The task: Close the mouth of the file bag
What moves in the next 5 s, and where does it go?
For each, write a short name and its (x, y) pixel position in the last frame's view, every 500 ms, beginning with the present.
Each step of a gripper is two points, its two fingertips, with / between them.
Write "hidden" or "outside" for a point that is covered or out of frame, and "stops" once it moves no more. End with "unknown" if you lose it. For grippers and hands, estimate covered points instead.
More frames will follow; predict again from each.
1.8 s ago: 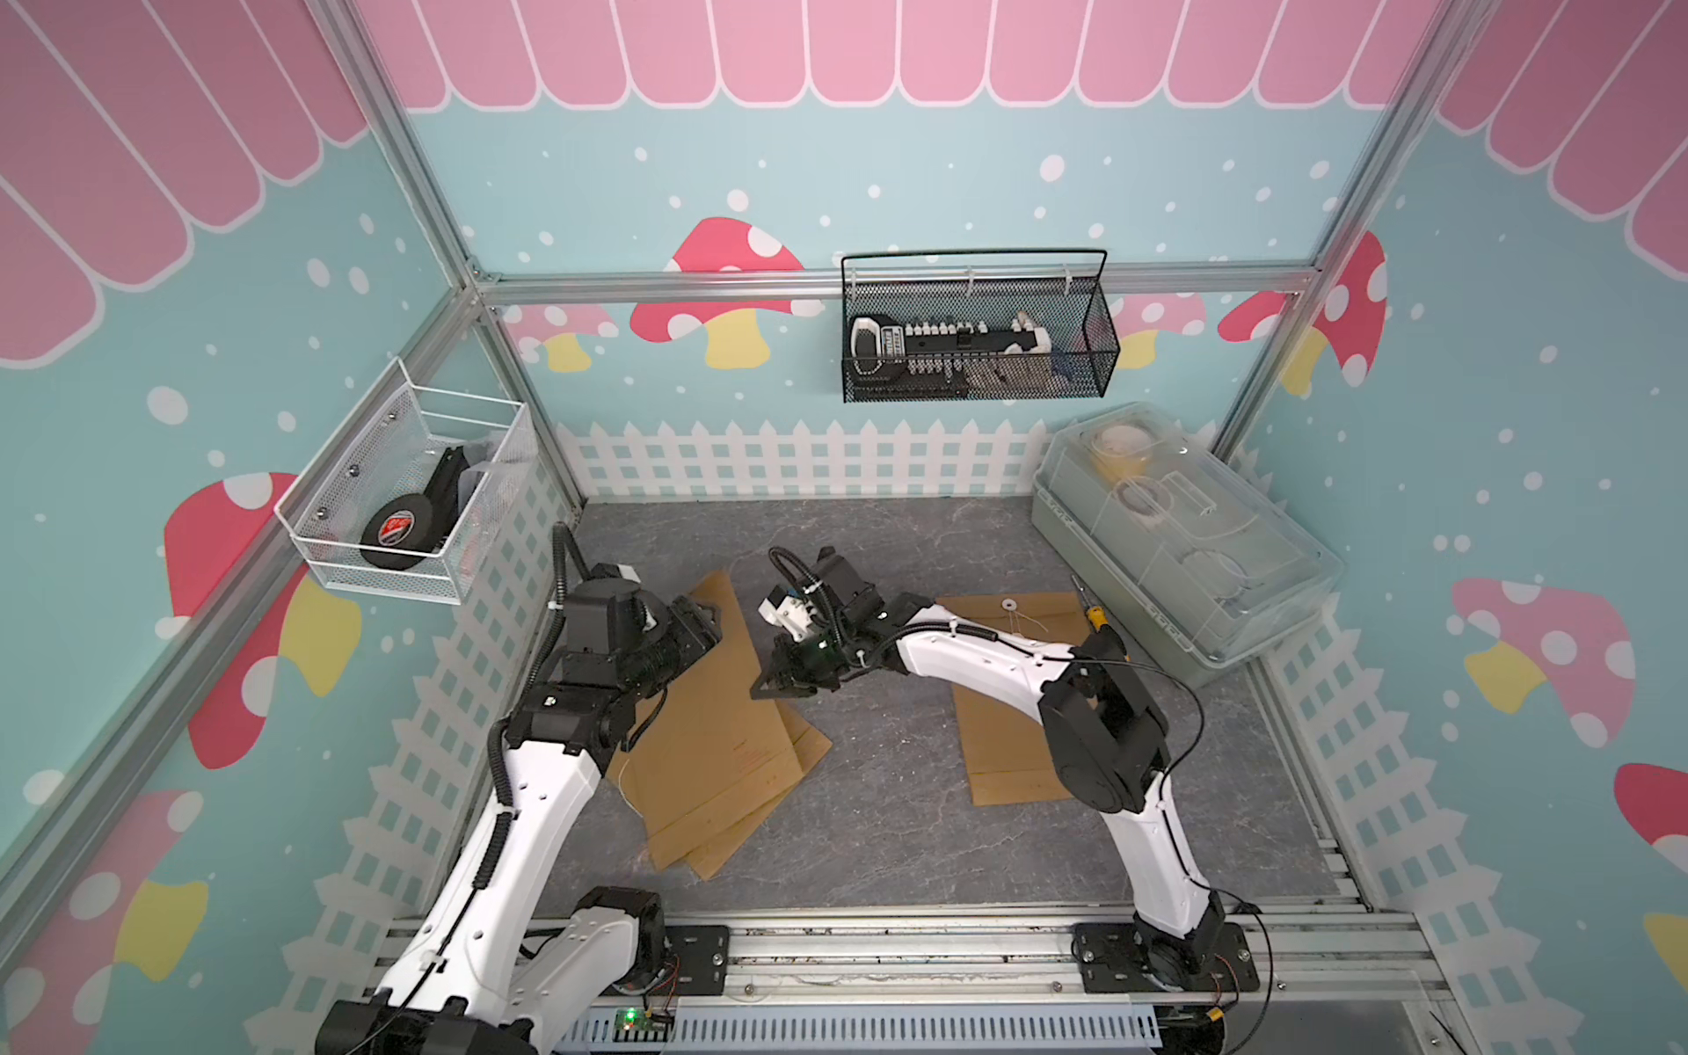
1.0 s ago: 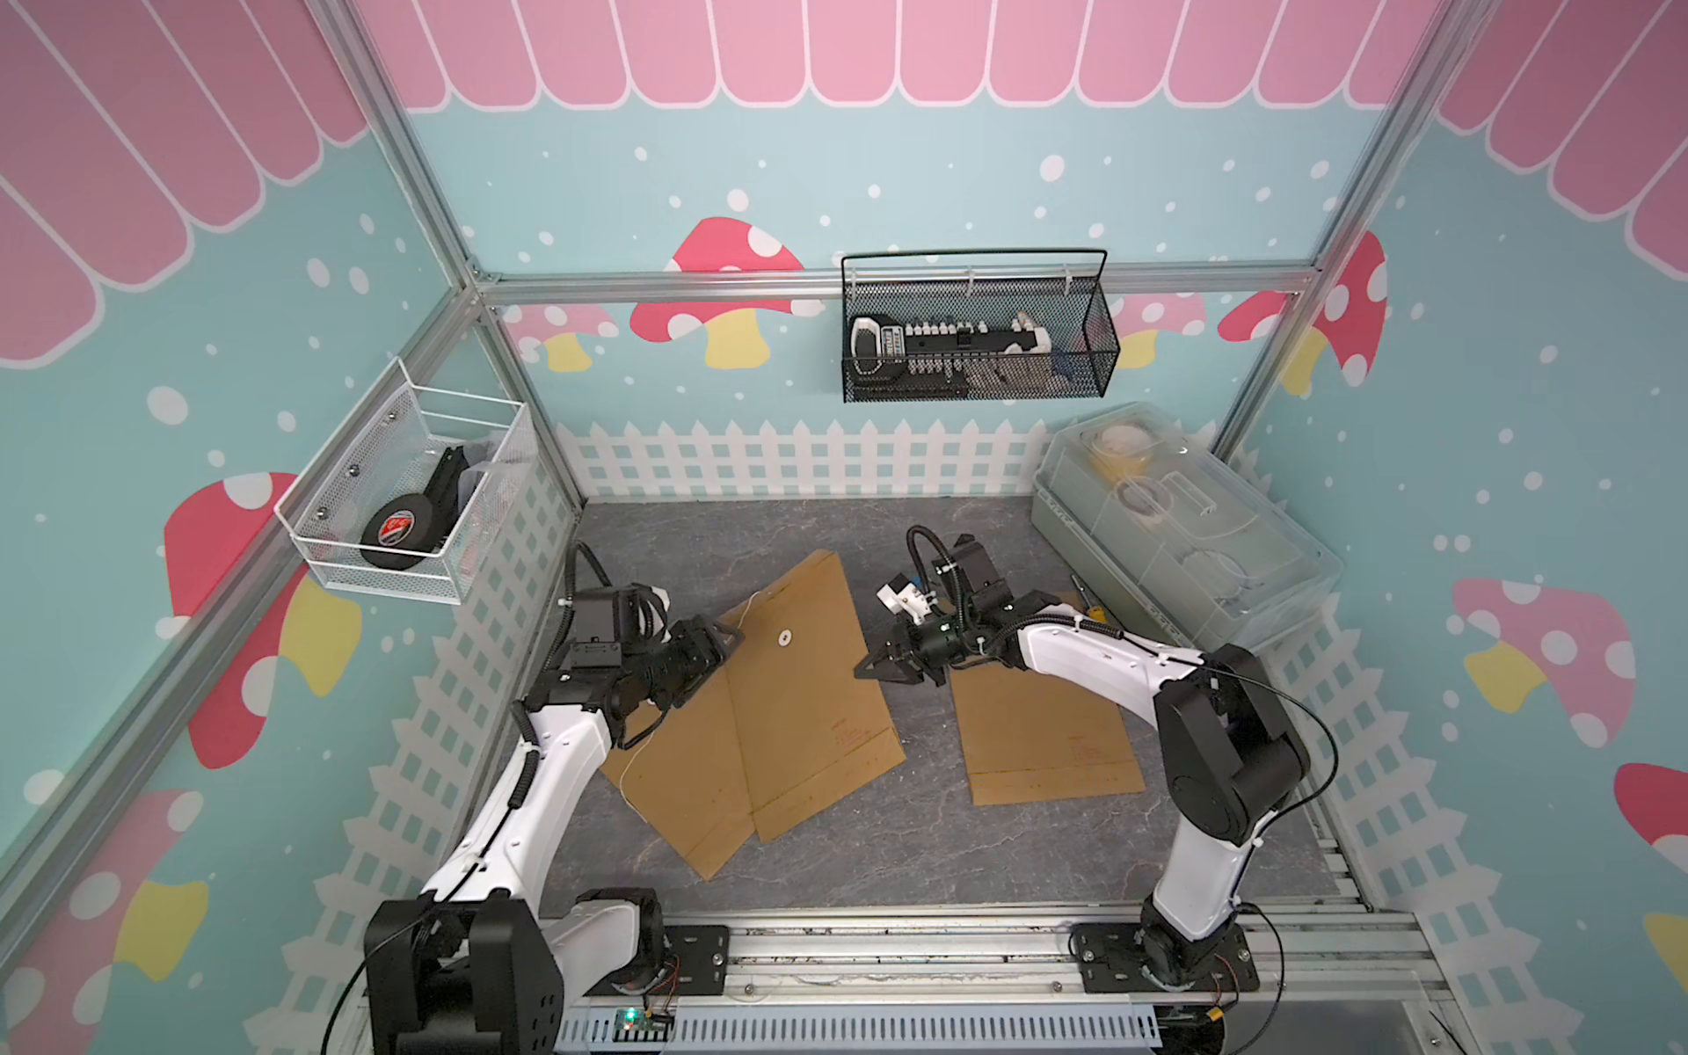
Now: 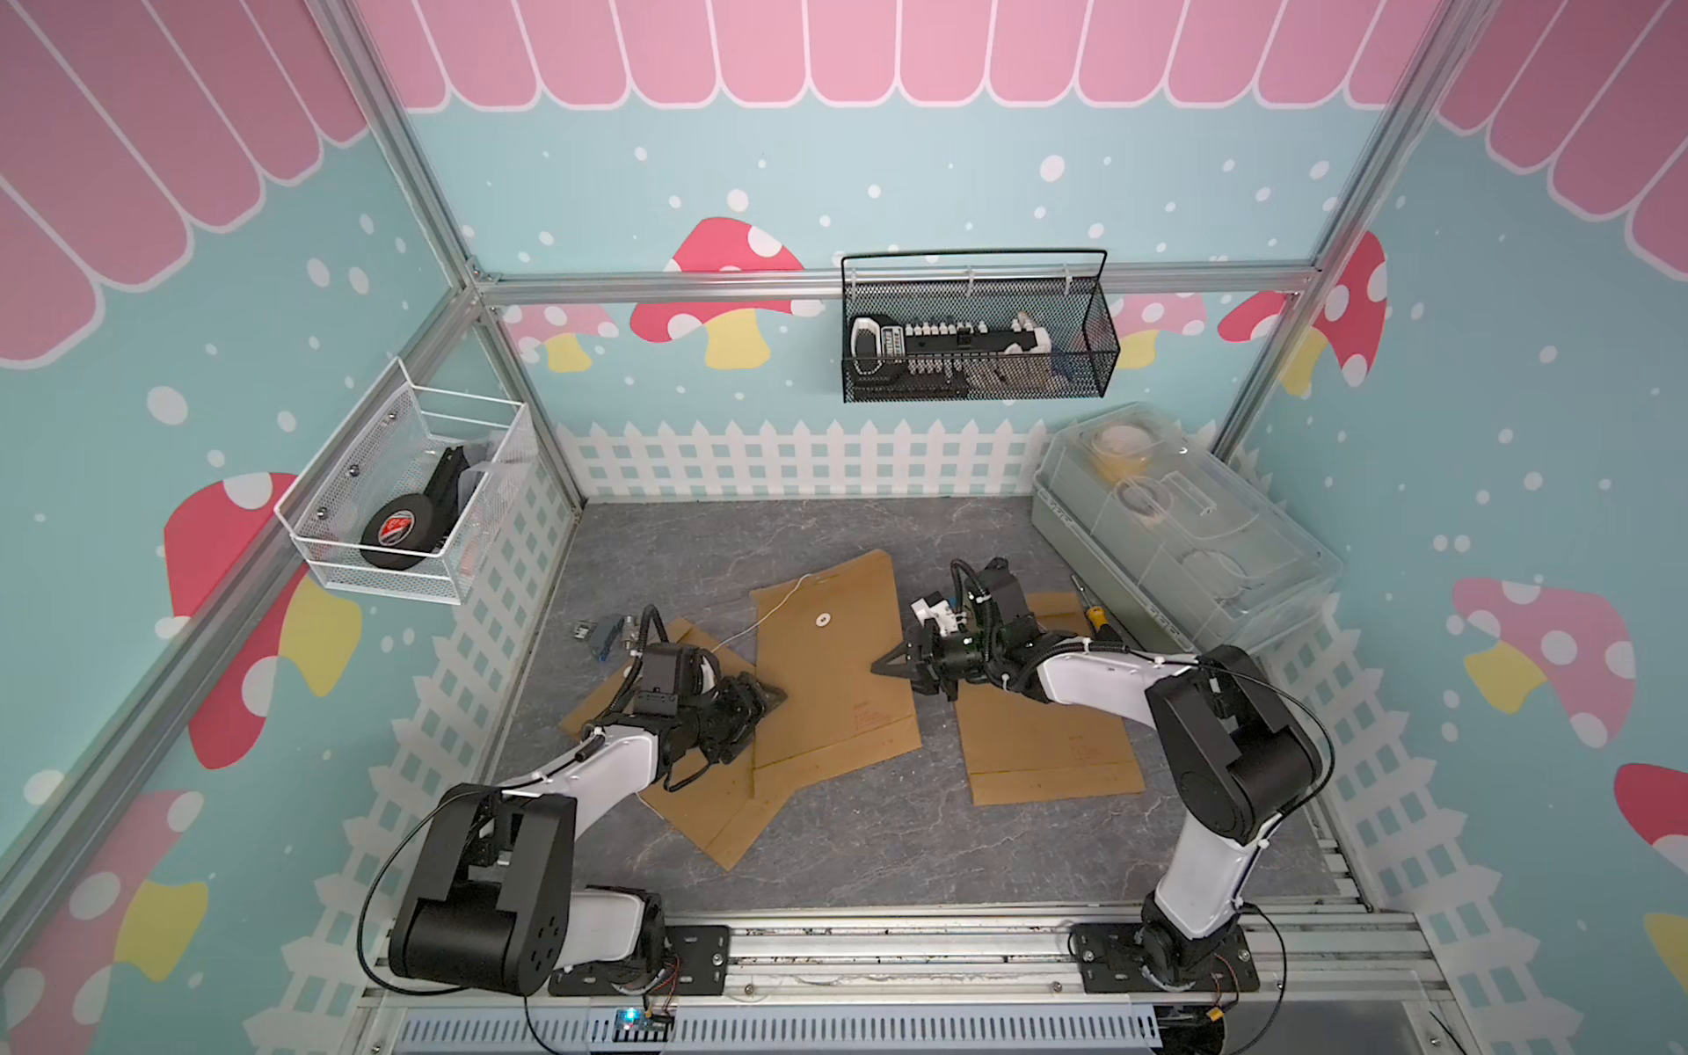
brown file bag with string: (831, 673) (859, 648) (888, 598) (920, 466) (924, 428) (916, 420) (906, 423) (896, 448) (886, 512) (869, 554) (868, 572)
robot's left gripper: (759, 728)/(783, 696) (764, 718)/(785, 688) (723, 627)/(750, 604) (733, 533)/(764, 526) (728, 497)/(767, 501) (711, 404)/(747, 420) (802, 390)/(818, 415) (826, 400)/(828, 406) (831, 465)/(831, 465) (827, 525)/(827, 525) (832, 538)/(832, 538)
robot's right gripper: (872, 669)/(876, 675) (881, 674)/(881, 675) (903, 619)/(904, 619) (980, 509)/(981, 509) (984, 496)/(985, 495) (964, 499)/(964, 498) (957, 493)/(958, 492) (948, 510)/(948, 509) (941, 555)/(941, 555) (949, 580)/(970, 578) (986, 465)/(1011, 476)

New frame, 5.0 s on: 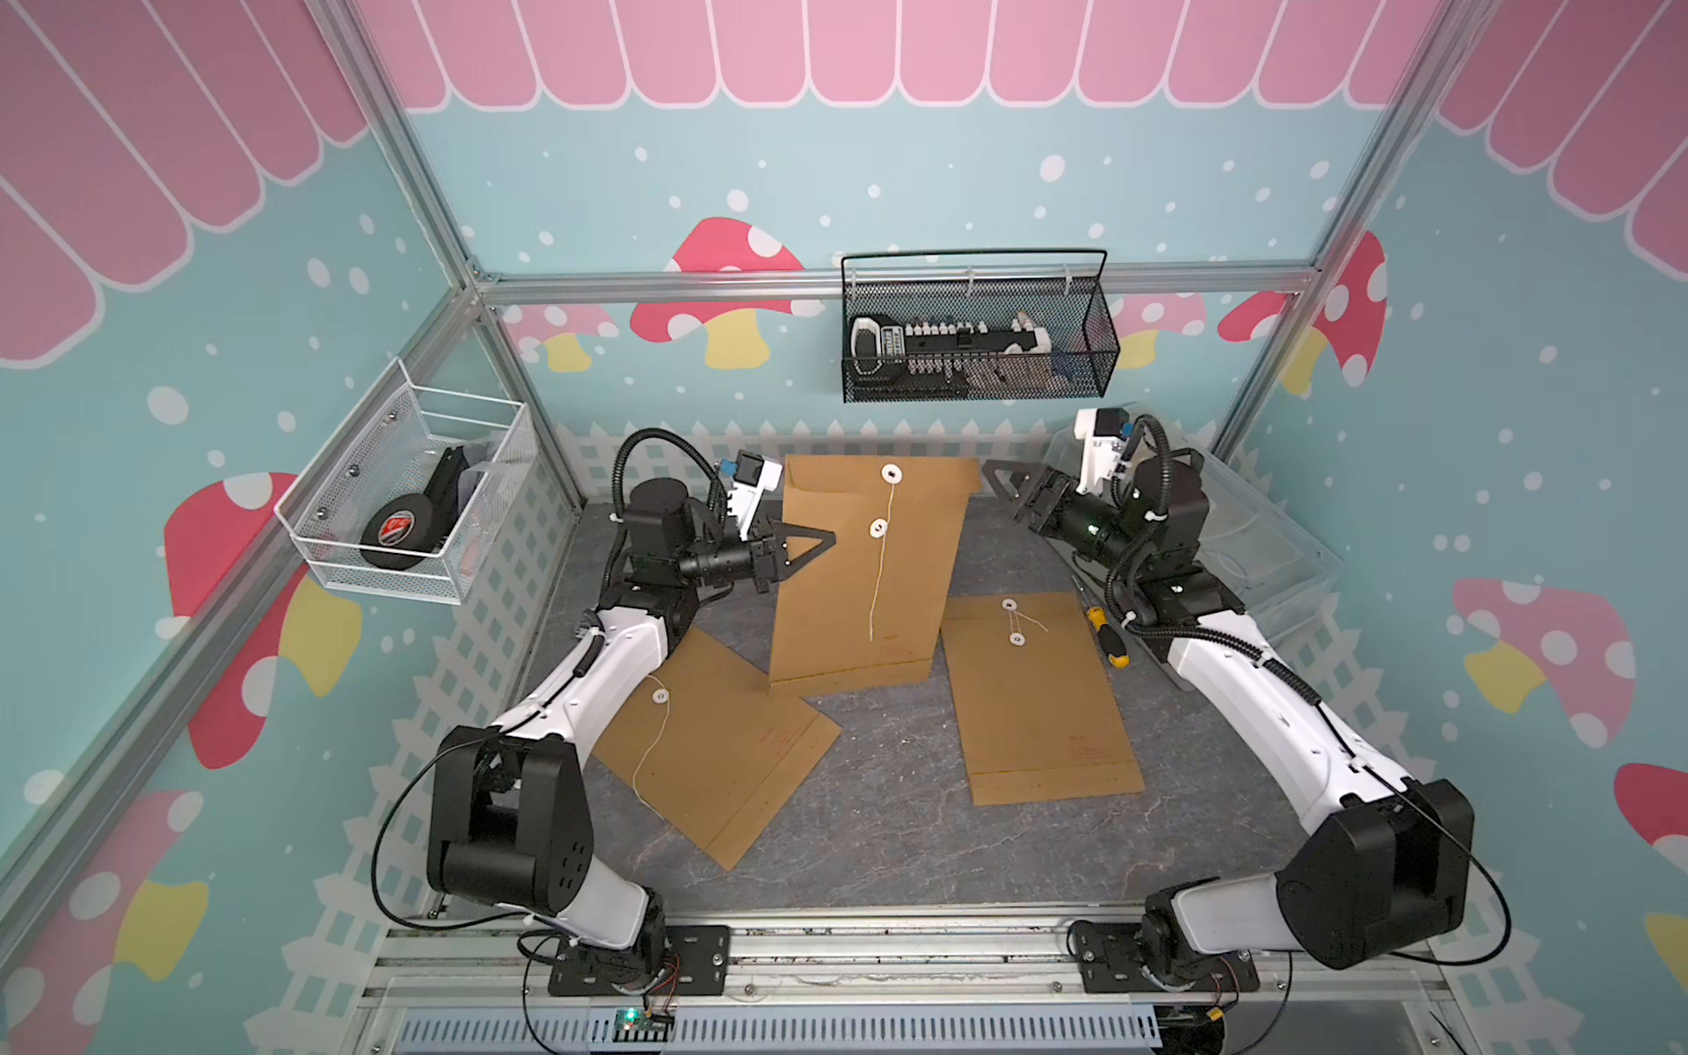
brown file bag with string: (868, 572) (872, 570) (865, 546) (868, 541) (874, 534) (877, 527) (880, 525) (881, 525) (879, 526) (872, 537) (868, 553)
robot's left gripper: (832, 538)/(832, 538) (847, 542)/(847, 542) (834, 512)/(835, 512) (838, 505)/(839, 506) (859, 507)/(859, 507) (860, 501)/(860, 501) (867, 502)/(867, 503) (867, 506)/(867, 506) (867, 507)/(867, 507) (859, 505)/(859, 505) (852, 521)/(852, 521)
robot's right gripper: (986, 465)/(1011, 476) (947, 487)/(975, 495) (953, 541)/(977, 542) (880, 580)/(899, 572) (889, 579)/(901, 574) (883, 581)/(896, 575) (885, 582)/(893, 577) (890, 580)/(895, 577) (891, 577)/(901, 572) (886, 582)/(886, 582) (842, 634)/(843, 633)

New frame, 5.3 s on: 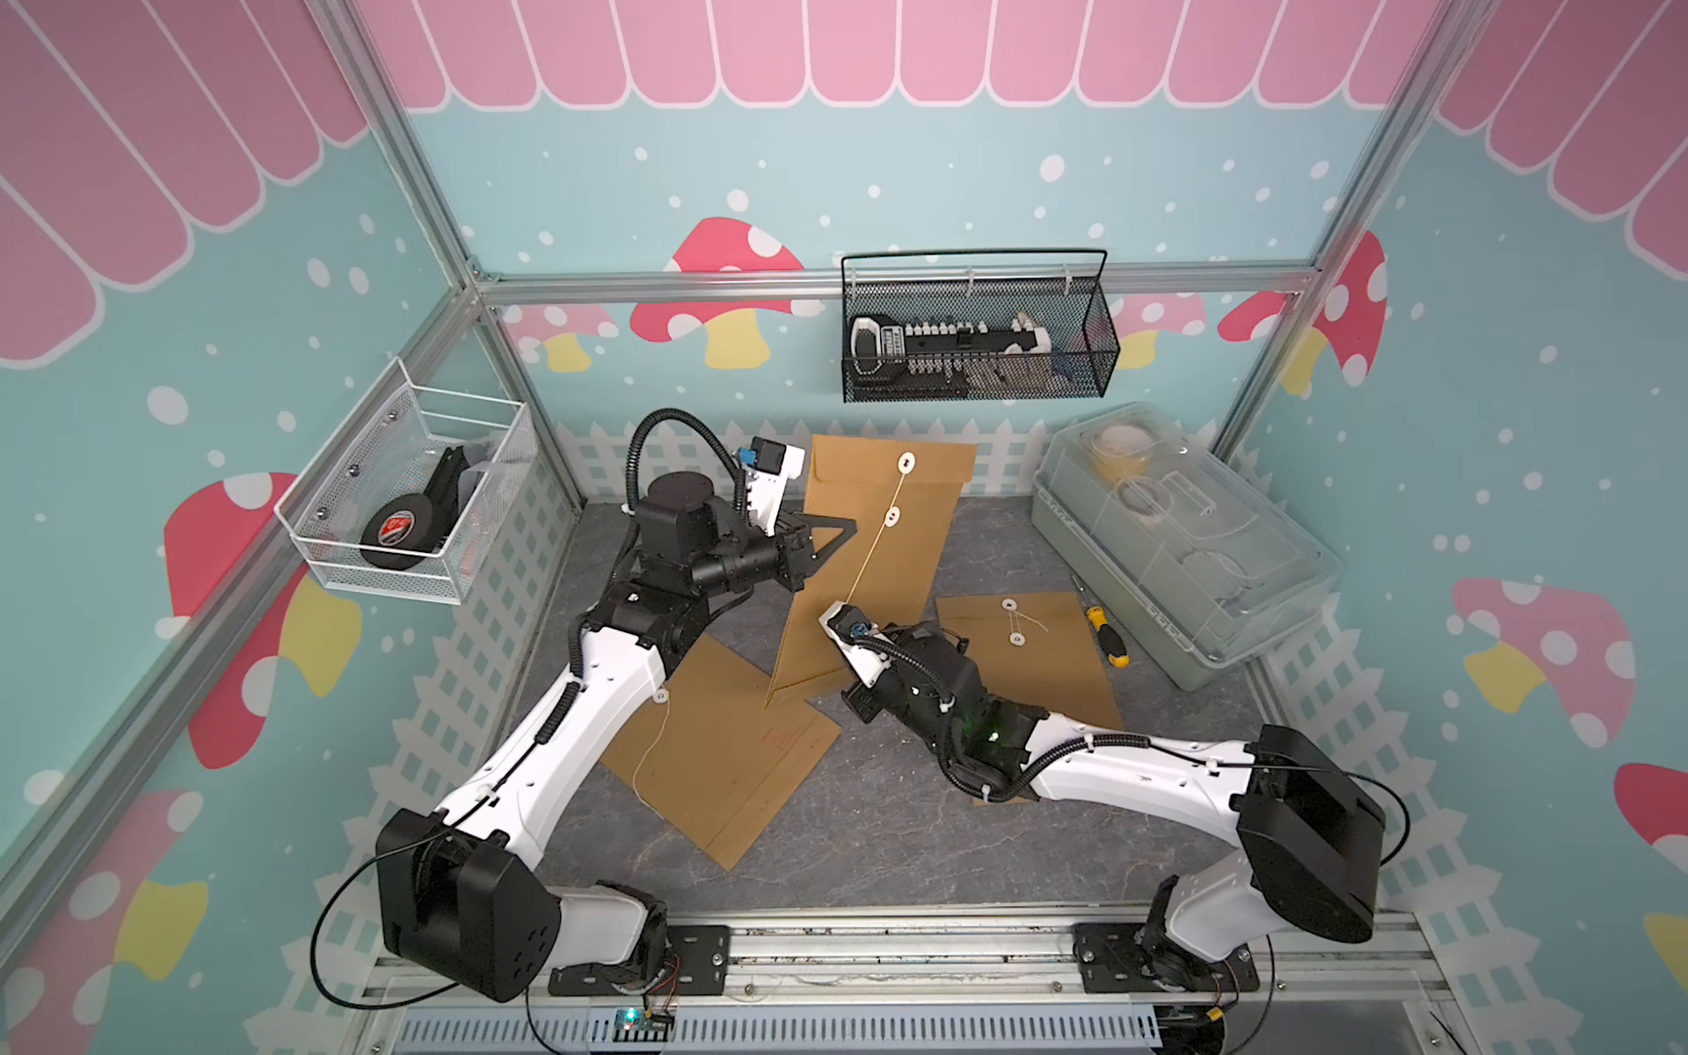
brown file bag with string: (868, 562) (868, 565) (867, 568) (865, 574) (863, 579) (864, 594) (861, 616) (870, 632) (876, 642) stops
robot's left gripper: (853, 526)/(853, 526) (855, 530)/(856, 530) (859, 533)/(859, 534) (848, 529)/(848, 529) (841, 536)/(842, 536) (839, 546)/(839, 546) (849, 574)/(850, 574) (863, 590)/(864, 590) (869, 599)/(869, 599) stops
robot's right gripper: (831, 638)/(832, 637) (826, 639)/(827, 638) (833, 637)/(834, 637) (881, 621)/(882, 620) (947, 576)/(947, 576) (976, 542)/(977, 542) (980, 518)/(981, 517) (987, 502)/(988, 501) (974, 499)/(974, 498) (957, 500)/(958, 499) (926, 518)/(927, 517)

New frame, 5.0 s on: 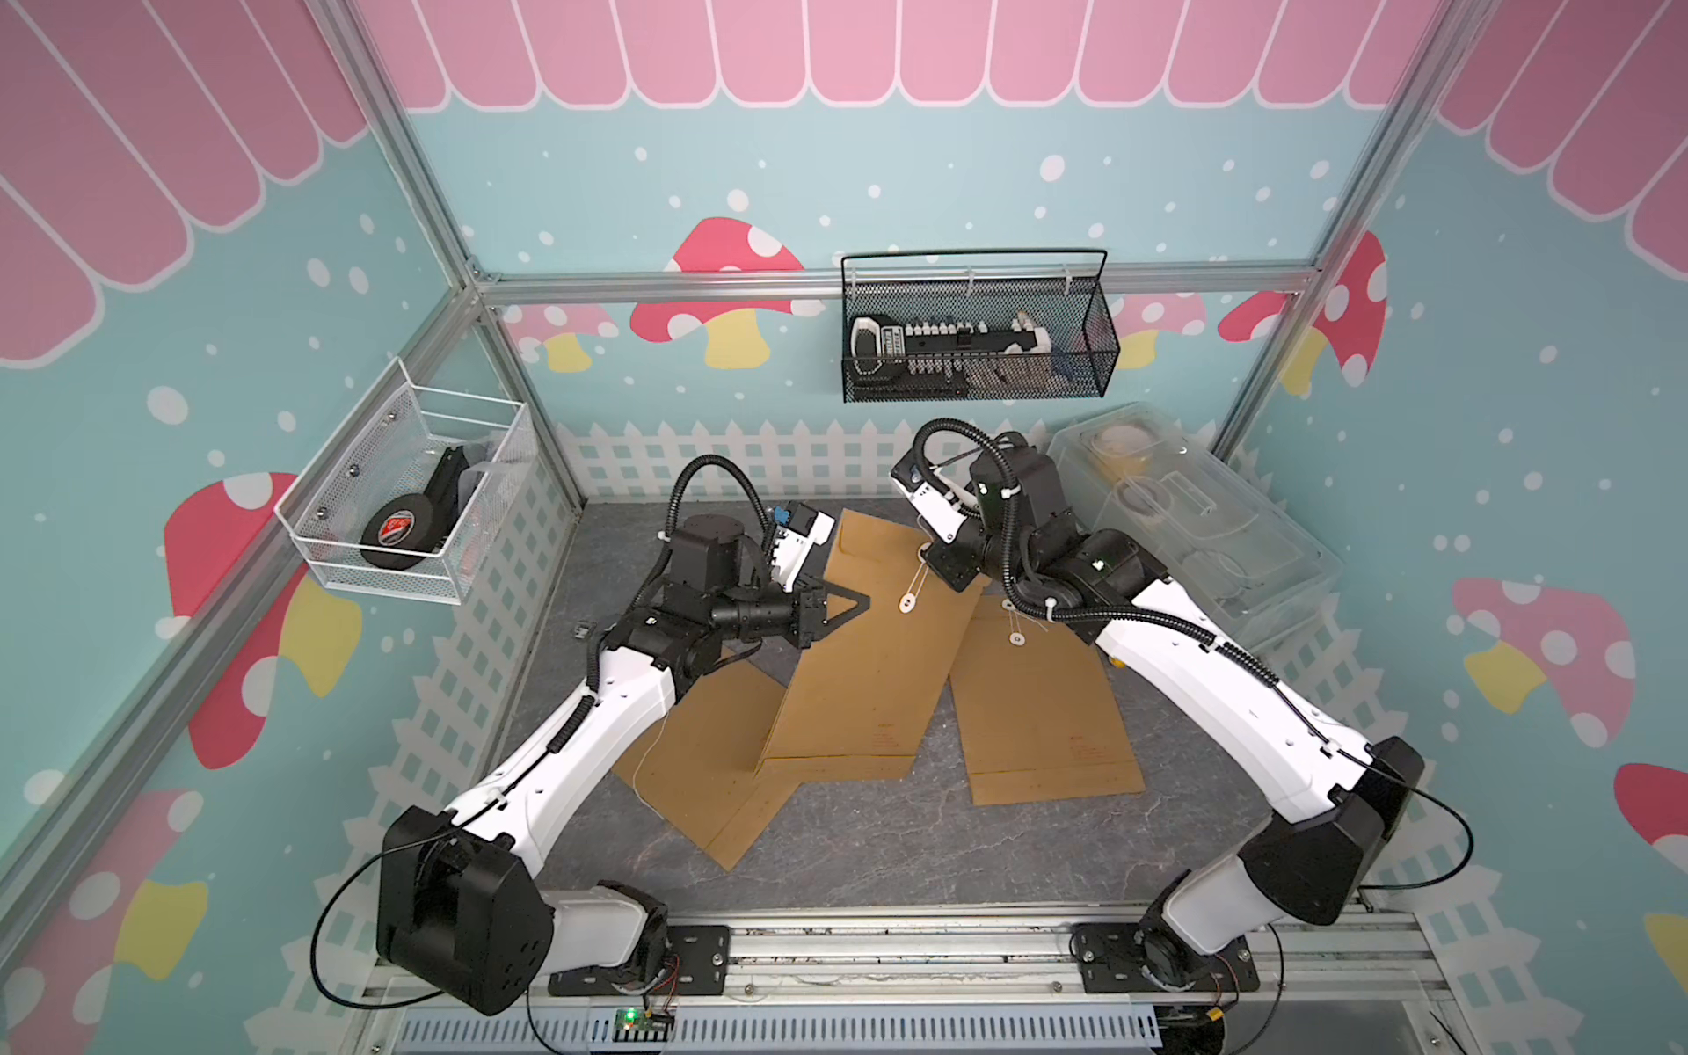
robot's right gripper: (925, 519)/(925, 518) (918, 519)/(919, 518) (908, 518)/(909, 517) (899, 553)/(899, 552) (896, 589)/(897, 588) (903, 596)/(903, 596) (907, 601)/(909, 600) (906, 594)/(907, 594) (933, 592)/(934, 591) (942, 573)/(942, 573) (954, 552)/(954, 552)

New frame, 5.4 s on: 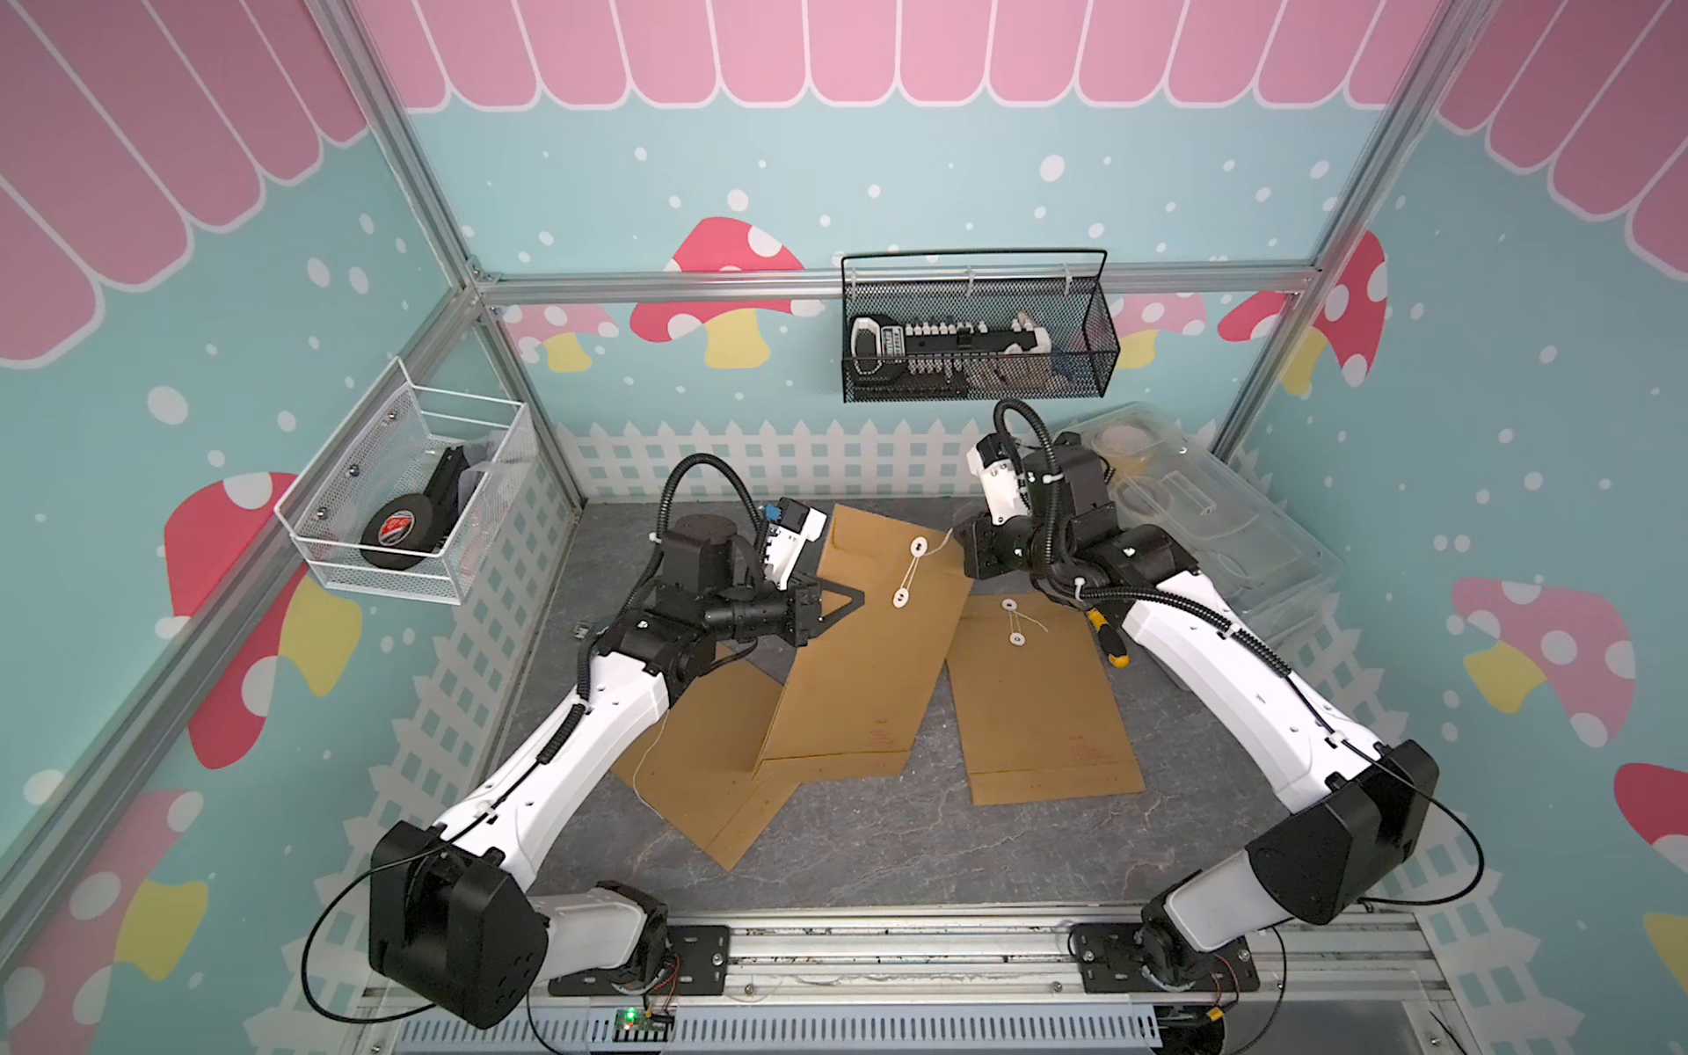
brown file bag with string: (865, 646) (867, 648) (869, 649) (870, 649) (862, 642) (852, 633) (861, 661) (859, 703) stops
robot's left gripper: (861, 598)/(861, 598) (864, 601)/(864, 601) (864, 601)/(865, 601) (864, 601)/(865, 601) (859, 597)/(859, 597) (850, 589)/(850, 589) (837, 594)/(837, 594) (822, 641)/(822, 641) (787, 643)/(817, 632) (691, 692)/(708, 680) (685, 747)/(693, 738)
robot's right gripper: (956, 531)/(957, 531) (946, 508)/(947, 508) (922, 520)/(922, 520) (890, 537)/(890, 537) (895, 589)/(896, 588) (901, 594)/(906, 592) (942, 579)/(965, 580) (936, 660)/(960, 663) (901, 665)/(924, 667) (774, 668)/(797, 663) (746, 669)/(770, 663)

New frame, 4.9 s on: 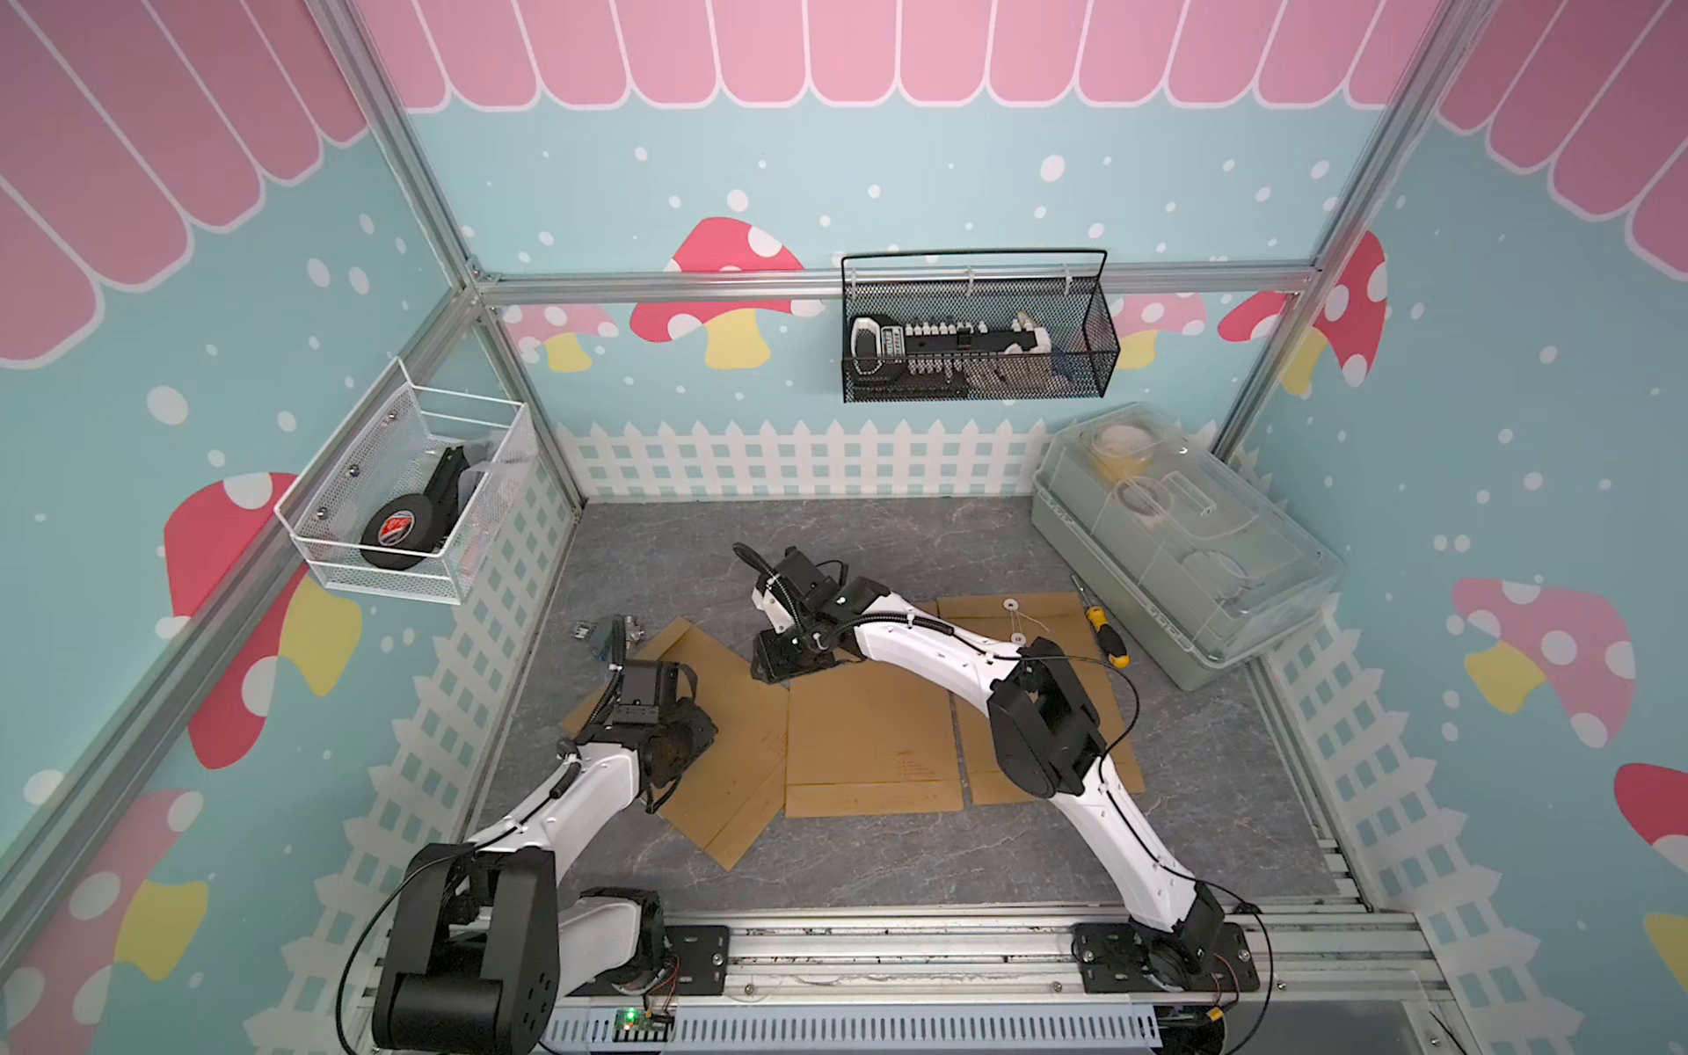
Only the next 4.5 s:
brown file bag with string: (707, 738) (701, 738) (684, 749) (670, 754) (728, 723) (772, 733) (792, 742) (786, 732) (787, 707) (790, 692)
robot's left gripper: (690, 741)/(700, 731) (663, 749)/(667, 743) (653, 731)/(654, 729) (662, 729)/(663, 728) (664, 671)/(676, 655) (756, 686)/(766, 679) (784, 718)/(785, 717) (792, 704)/(792, 704) (727, 661)/(746, 645) (699, 738)/(723, 707)
robot's right gripper: (754, 672)/(777, 667) (738, 676)/(762, 671) (728, 713)/(753, 710) (726, 714)/(726, 714) (765, 682)/(765, 682) (866, 710)/(866, 710) (853, 710)/(860, 714) (850, 701)/(857, 705) (842, 685)/(842, 686) (856, 657)/(857, 657)

